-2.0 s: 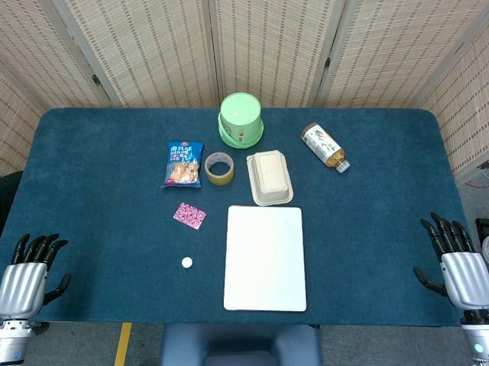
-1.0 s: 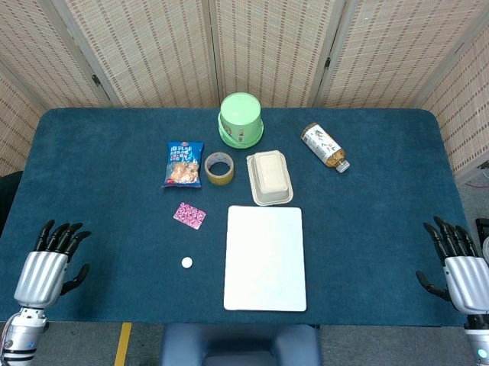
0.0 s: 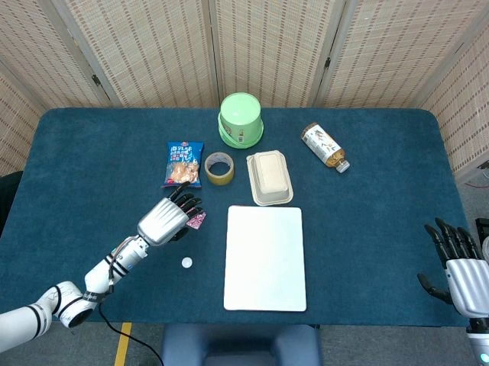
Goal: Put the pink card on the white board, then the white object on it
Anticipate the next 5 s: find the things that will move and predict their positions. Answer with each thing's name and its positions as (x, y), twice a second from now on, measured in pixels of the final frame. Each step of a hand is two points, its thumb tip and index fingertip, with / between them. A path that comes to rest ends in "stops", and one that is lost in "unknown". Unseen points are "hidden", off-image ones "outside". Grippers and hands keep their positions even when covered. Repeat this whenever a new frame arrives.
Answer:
pink patterned card: (189, 216) (189, 216) (189, 216) (189, 216) (189, 216) (189, 216) (190, 217) (204, 226) (227, 249) (242, 266) (251, 271)
left robot hand: (187, 229)/(202, 210) (197, 226)/(214, 206) (195, 219)/(207, 205) (192, 217)/(202, 207) (192, 217)/(202, 207) (192, 217)/(202, 208) (193, 218)/(202, 207) (207, 227)/(217, 215) (230, 250)/(242, 240) (246, 268)/(259, 258) (254, 273)/(269, 260)
right robot hand: (419, 274)/(426, 225) (423, 274)/(429, 226) (426, 275)/(434, 226) (427, 275)/(436, 226) (429, 276)/(438, 226) stops

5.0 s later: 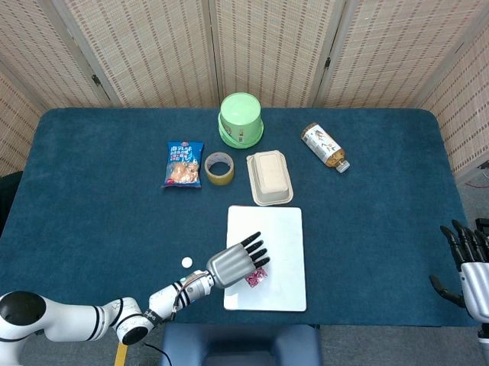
small white disc: (187, 262) hidden (187, 262) (187, 262) (187, 262) (187, 263) (190, 264) (219, 266) (243, 266) (251, 267) (252, 269)
left robot hand: (254, 273)/(269, 260) (216, 253)/(229, 244) (187, 261)/(200, 248) (186, 262)/(197, 249) (186, 263)/(197, 250) (186, 264)/(197, 251) (189, 264)/(200, 252) (218, 266)/(230, 255) (243, 266)/(257, 256) (251, 267)/(266, 257) (246, 265)/(264, 250)
right robot hand: (431, 276)/(441, 226) (426, 274)/(436, 225) (422, 274)/(431, 226) (424, 276)/(433, 227) (422, 275)/(431, 226) (422, 275)/(431, 226) (422, 275)/(431, 226) (424, 274)/(433, 225) (426, 273)/(436, 224) (428, 273)/(438, 223) (430, 274)/(440, 224)

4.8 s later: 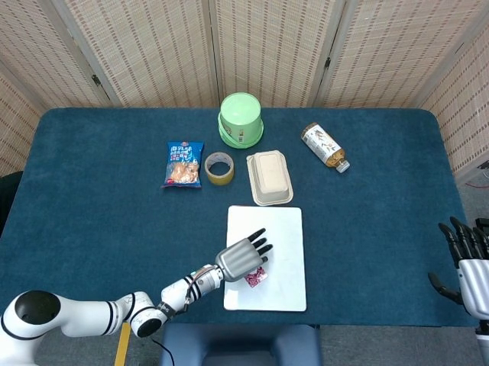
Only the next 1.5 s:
left robot hand: (253, 269)/(267, 259) (236, 260)/(259, 236) (180, 232)/(195, 198) (106, 237)/(106, 199)

